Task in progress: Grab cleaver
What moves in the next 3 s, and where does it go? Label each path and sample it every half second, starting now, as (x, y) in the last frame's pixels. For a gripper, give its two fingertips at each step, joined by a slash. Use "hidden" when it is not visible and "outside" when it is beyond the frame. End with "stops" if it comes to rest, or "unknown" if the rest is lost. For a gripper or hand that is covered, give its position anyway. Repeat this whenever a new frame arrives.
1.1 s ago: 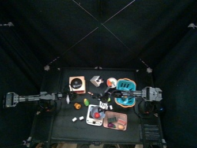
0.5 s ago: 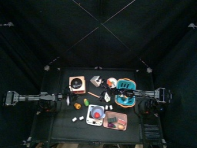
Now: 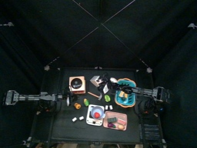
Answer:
right gripper: (96, 81)/(103, 74) (96, 81)/(102, 74) (98, 81)/(101, 75) (98, 82)/(101, 77) (99, 82)/(101, 77) stops

